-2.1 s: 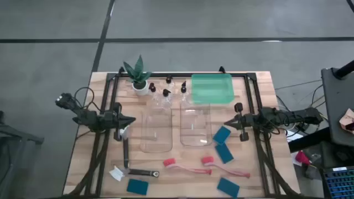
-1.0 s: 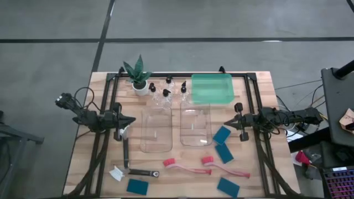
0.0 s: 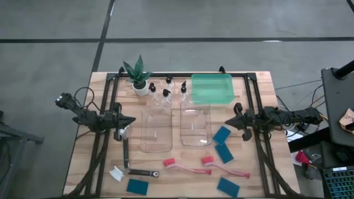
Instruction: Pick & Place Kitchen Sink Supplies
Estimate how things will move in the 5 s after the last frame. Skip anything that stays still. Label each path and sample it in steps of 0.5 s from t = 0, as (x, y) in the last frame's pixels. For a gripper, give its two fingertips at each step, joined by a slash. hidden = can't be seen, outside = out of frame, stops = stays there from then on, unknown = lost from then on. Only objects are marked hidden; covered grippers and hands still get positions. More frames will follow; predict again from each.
blue sponge: (222, 135) (222, 135) (222, 135) (222, 135) (222, 135) (222, 135) (221, 132) (221, 115) (222, 98) (222, 88) hidden
robot's right gripper: (225, 123)/(225, 123) (224, 130)/(222, 126) (225, 135)/(222, 126) (224, 145)/(223, 136) (222, 145)/(222, 138) (221, 145)/(222, 138) (221, 142)/(221, 141) (224, 135)/(224, 135) (220, 110)/(220, 110) (212, 89)/(212, 89) (214, 86)/(214, 86)

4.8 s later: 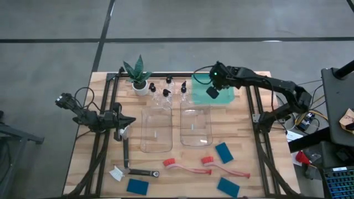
blue sponge: (224, 153) (224, 153) (224, 153) (224, 153) (224, 153) (224, 153) (224, 153) (224, 153) (226, 149) (229, 144) (225, 126)
robot's right gripper: (214, 84)/(214, 84) (213, 89)/(214, 89) (212, 90)/(213, 89) (213, 90)/(217, 86) (218, 109)/(221, 106) (225, 134)/(229, 130) (225, 147)/(230, 143) (224, 151)/(229, 147) (225, 151)/(227, 149) (232, 146)/(232, 145) (229, 122)/(229, 122)

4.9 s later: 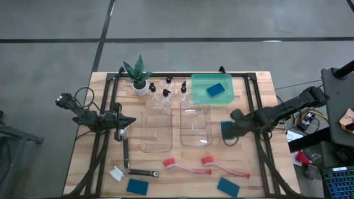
blue sponge: (227, 130) (218, 108) (221, 87) stops
robot's right gripper: (230, 127)/(231, 127) (221, 106)/(222, 105) (224, 87)/(225, 87) (223, 84)/(223, 84) (221, 85)/(225, 84) (216, 86)/(221, 84) (217, 108)/(220, 104) (220, 141)/(221, 136) (224, 170)/(225, 164) (225, 188)/(226, 180) (227, 188)/(229, 180)

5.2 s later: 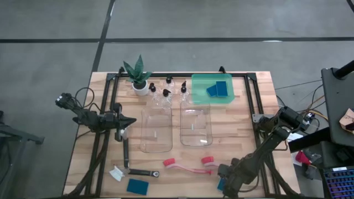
blue sponge: (228, 187) (228, 187) (226, 183) (226, 168) (226, 132) (227, 91) (223, 72) (219, 83) stops
robot's right gripper: (228, 186)/(230, 178) (227, 184)/(229, 178) (226, 179)/(226, 178) (225, 168)/(225, 168) (228, 130)/(228, 130) (229, 92)/(229, 92) (225, 74)/(225, 74) (220, 80)/(220, 80) (219, 82)/(219, 82) (216, 83)/(221, 81) (212, 81)/(218, 77)

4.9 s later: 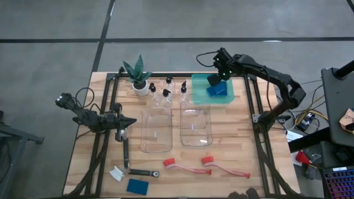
robot's left gripper: (137, 121)/(137, 121) (137, 121)/(137, 121) (136, 120)/(136, 121) (134, 125)/(133, 126) (135, 130)/(130, 137) (143, 154)/(142, 163) (140, 177)/(139, 187) (142, 188)/(141, 198) (140, 190)/(139, 198) (141, 186)/(141, 190) (142, 189)/(142, 189)
robot's right gripper: (214, 81)/(220, 77) (208, 89)/(209, 88) (204, 105)/(205, 105) (204, 110)/(204, 110) stops

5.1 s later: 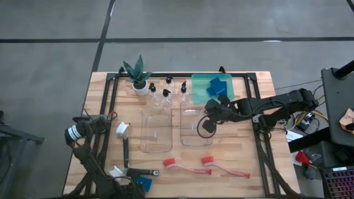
blue sponge: (142, 183) (147, 180) (155, 166) (163, 155) (168, 154) (170, 154) (174, 143) (198, 109) (211, 89) (216, 81) (215, 83)
robot's left gripper: (143, 190)/(143, 190) (147, 187)/(147, 187) (156, 170)/(156, 170) (163, 158)/(163, 158) (168, 157)/(168, 157) (171, 157)/(171, 157) (173, 149)/(173, 154) (170, 147)/(170, 158) stops
robot's right gripper: (205, 112)/(205, 112) (201, 118)/(201, 118) (193, 141)/(193, 139) (182, 156)/(180, 147) (176, 158)/(173, 149) (175, 156)/(173, 151) (177, 143)/(177, 142) (200, 111)/(200, 110) (217, 84)/(217, 83) (216, 77)/(216, 77) (217, 80)/(217, 80)

